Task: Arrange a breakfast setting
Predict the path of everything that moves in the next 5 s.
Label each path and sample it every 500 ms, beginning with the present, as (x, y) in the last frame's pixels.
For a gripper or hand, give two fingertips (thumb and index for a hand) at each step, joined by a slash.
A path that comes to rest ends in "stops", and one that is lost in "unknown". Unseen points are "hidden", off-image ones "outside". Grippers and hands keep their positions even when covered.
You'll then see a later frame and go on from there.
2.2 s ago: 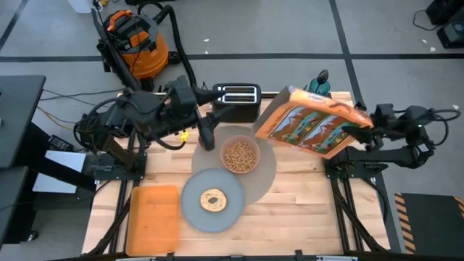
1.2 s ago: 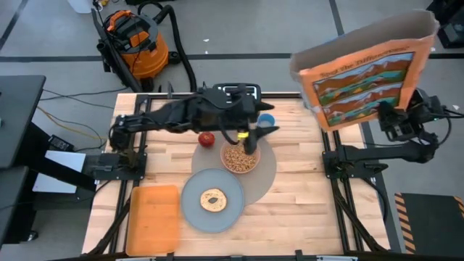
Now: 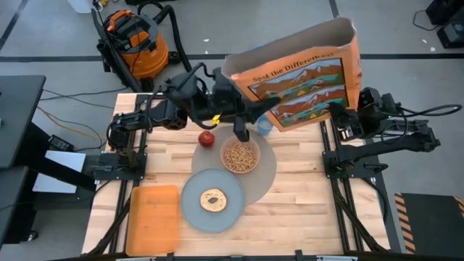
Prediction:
orange cereal box: (297, 74) (290, 69) (249, 62) (209, 54) (176, 52) (173, 67) (167, 79) (156, 86) (148, 92) (149, 96) (151, 98)
robot's left gripper: (278, 87)/(279, 99) (272, 82)/(272, 83) (247, 73)/(247, 73) (203, 63)/(203, 63) (165, 54)/(165, 54) (182, 71)/(182, 71) (160, 90)/(160, 90) (151, 100)/(151, 100) (151, 107)/(158, 107) (143, 106)/(155, 105) (135, 90)/(147, 90)
robot's right gripper: (329, 101)/(324, 86) (322, 100)/(317, 79) (317, 106)/(316, 81) (304, 108)/(306, 85) (293, 95)/(299, 75) (279, 103)/(282, 84) (272, 111)/(278, 94) (269, 112)/(275, 96) (267, 115)/(273, 99) (265, 121)/(271, 105) (265, 123)/(270, 106)

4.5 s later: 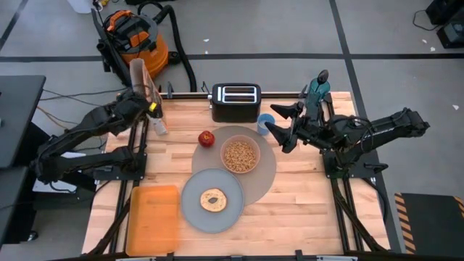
human hand: outside outside outside outside outside (305, 242)/(319, 245) (314, 236)/(329, 239) (329, 226)/(346, 230) (336, 222)/(355, 225) (331, 226)/(350, 226) (332, 233)/(351, 229)
robot's left gripper: (143, 106)/(155, 105) (135, 90)/(147, 90) (131, 76)/(144, 77) (153, 67)/(160, 77) (157, 85)/(161, 98) (158, 90)/(161, 104) (152, 86)/(156, 100) (152, 83)/(158, 98) (152, 84)/(158, 97) (153, 82)/(159, 96) (161, 83)/(166, 96)
robot's right gripper: (265, 121)/(271, 105) (265, 123)/(270, 106) (264, 119)/(271, 102) (263, 81)/(283, 71) (286, 71)/(305, 75) (292, 77)/(308, 79) (303, 61)/(319, 63) (315, 65)/(331, 69) (316, 68)/(331, 72) (311, 71)/(326, 74) (310, 78)/(326, 76)

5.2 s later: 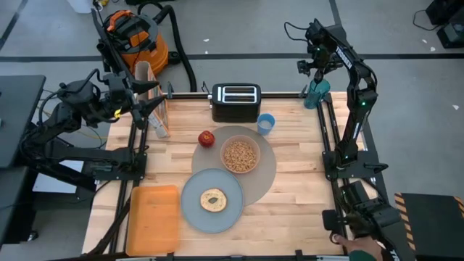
black spoon: (315, 87) (314, 87) (313, 87) (313, 87) (314, 82) (315, 76) (314, 71) (308, 78) (283, 118) (257, 159) (245, 177)
human hand: (334, 236)/(352, 231) (337, 236)/(351, 228) (339, 235)/(349, 226) (341, 236)/(351, 227) (346, 244)/(357, 236) (349, 252)/(362, 244) outside outside outside outside outside
robot's left gripper: (161, 83)/(167, 96) (160, 82)/(166, 95) (160, 82)/(166, 95) (160, 81)/(166, 95) (160, 81)/(166, 95) (164, 89)/(166, 105) (165, 101)/(162, 118) (174, 103)/(170, 121) (195, 115)/(190, 131) (220, 142)/(212, 155) (248, 164)/(238, 175)
robot's right gripper: (308, 76)/(324, 74) (308, 78)/(323, 77) (310, 77)/(320, 76) (311, 77)/(319, 76) (314, 73)/(322, 73) (315, 62)/(324, 60) (313, 61)/(322, 58) (311, 63)/(321, 59) (295, 96)/(302, 90) (264, 144)/(262, 134) (260, 172)/(253, 160)

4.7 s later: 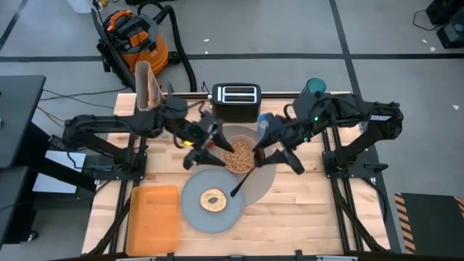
black spoon: (247, 175) (243, 178) (242, 178) (243, 167) (243, 145) (242, 128) (246, 137) (262, 149) (270, 167) (274, 174) (269, 170)
robot's left gripper: (233, 151)/(225, 164) (254, 168)/(244, 178) (252, 179)/(249, 182) (251, 176)/(251, 176) (251, 121)/(251, 122) (251, 123)/(251, 123) (250, 129)/(250, 132) (213, 119)/(212, 136) (197, 130)/(195, 145) (202, 138)/(199, 152) (206, 140)/(204, 154)
robot's right gripper: (259, 163)/(254, 151) (258, 173)/(251, 160) (256, 174)/(248, 161) (257, 174)/(248, 158) (264, 128)/(267, 112) (243, 123)/(245, 110) (240, 113)/(240, 113) (261, 120)/(261, 120) (271, 154)/(272, 154) (271, 158)/(271, 158) (266, 153)/(266, 152)

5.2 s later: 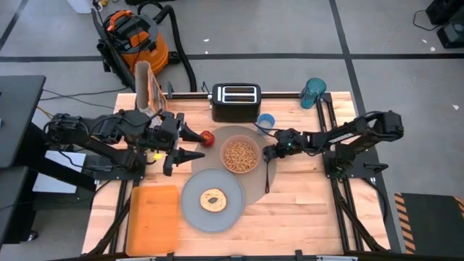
robot's left gripper: (207, 141)/(205, 155) (207, 141)/(205, 155) (207, 141)/(205, 155) (207, 141)/(205, 155) (207, 142)/(205, 156) (207, 143)/(204, 157) (206, 145)/(203, 160) (206, 145)/(203, 160) (206, 148)/(203, 162) (206, 149)/(202, 165) (207, 143)/(203, 159)
robot's right gripper: (264, 153)/(264, 153) (262, 154)/(263, 153) (261, 153)/(264, 153) (266, 156)/(268, 154) (262, 173)/(265, 172) (262, 170)/(265, 169) (264, 170)/(265, 170) (265, 170)/(266, 170) (265, 168)/(266, 168) (265, 167)/(269, 166) (260, 160)/(263, 157)

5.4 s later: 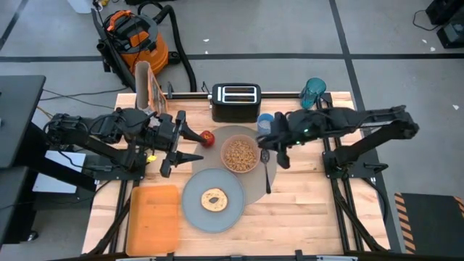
robot's left gripper: (208, 141)/(204, 157) (230, 146)/(228, 161) (250, 139)/(249, 152) (247, 142)/(247, 154) (215, 132)/(217, 144) (192, 141)/(193, 153) (183, 147)/(183, 158) stops
robot's right gripper: (258, 146)/(258, 144) (273, 149)/(273, 148) (275, 149)/(275, 147) (289, 153)/(288, 151) (298, 151)/(298, 149) (297, 156)/(296, 154) (290, 156)/(289, 154) stops

